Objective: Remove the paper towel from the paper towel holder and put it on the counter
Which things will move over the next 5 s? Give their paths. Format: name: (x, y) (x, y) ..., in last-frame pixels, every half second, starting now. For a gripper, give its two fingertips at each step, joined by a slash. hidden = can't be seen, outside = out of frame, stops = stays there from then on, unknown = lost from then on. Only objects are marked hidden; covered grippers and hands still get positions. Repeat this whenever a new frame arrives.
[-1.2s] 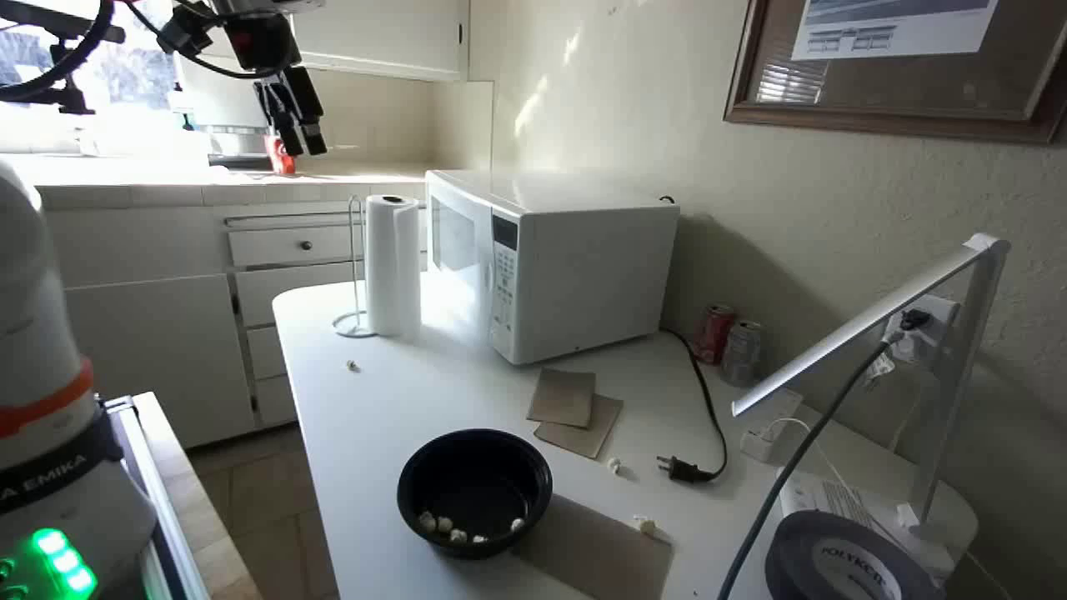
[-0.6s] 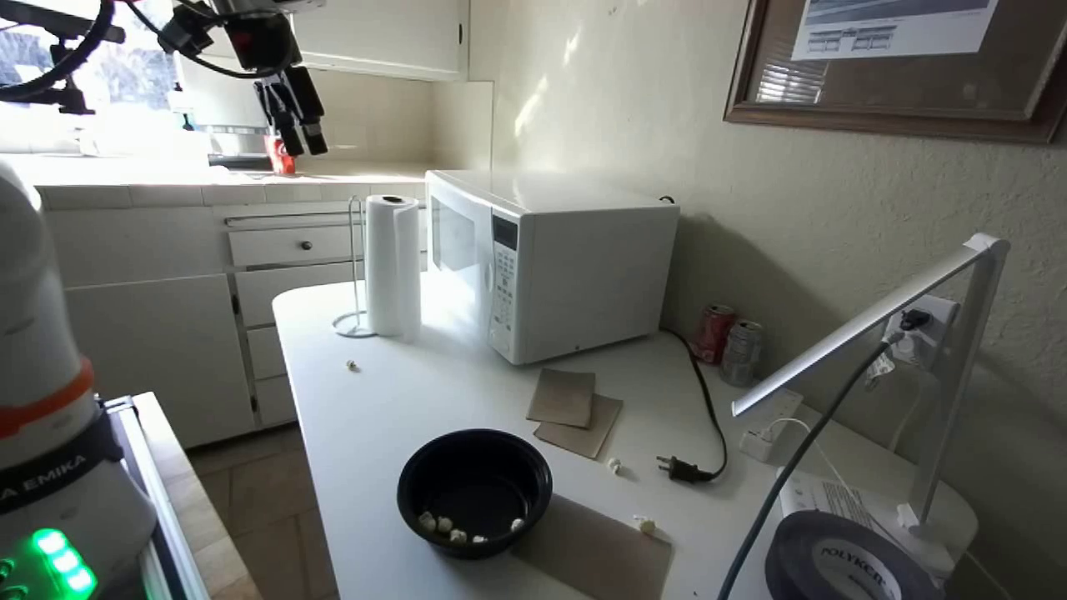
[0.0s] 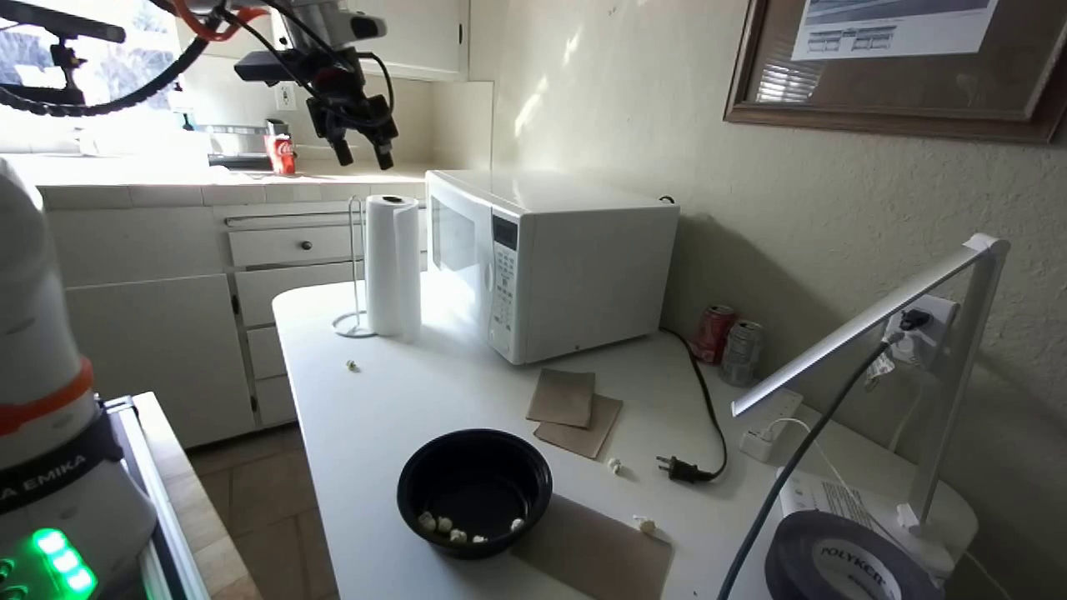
white paper towel roll: (394, 267) (394, 267) (394, 267) (394, 267) (394, 267) (396, 267) (398, 267) (394, 242) (389, 218) (386, 179) (386, 137)
gripper: (389, 169)/(351, 166) (409, 184)/(366, 180) (415, 190)/(372, 186) (426, 197)/(385, 193) (432, 205)/(395, 201) (425, 210)/(408, 208) (419, 209)/(415, 209) (415, 198)/(411, 197) (407, 164)/(402, 164) (400, 111)/(395, 111) (396, 62)/(390, 63)

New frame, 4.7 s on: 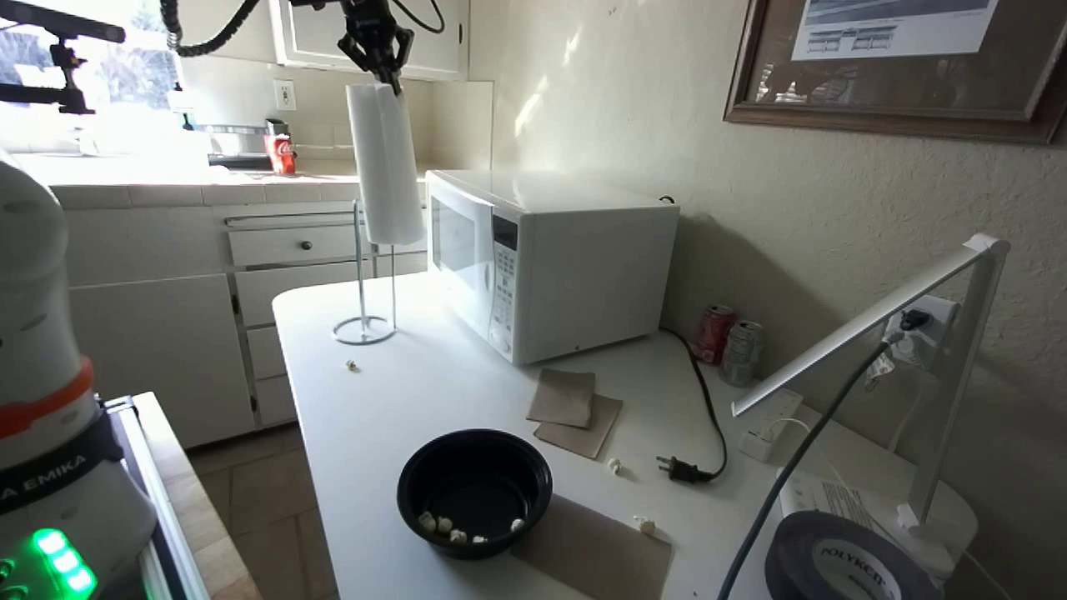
white paper towel roll: (385, 163) (386, 123) (395, 104) (404, 149) (402, 196) (399, 240) (395, 285) (400, 298) (403, 308) stops
gripper: (398, 94)/(393, 94) (394, 47)/(389, 48) (400, 18)/(395, 19) (420, 60)/(415, 61) (410, 142)/(405, 143) (403, 200)/(398, 200) (409, 210)/(405, 210) (410, 220)/(406, 219) (418, 227)/(399, 225) (427, 206)/(387, 204) (411, 178)/(371, 174)

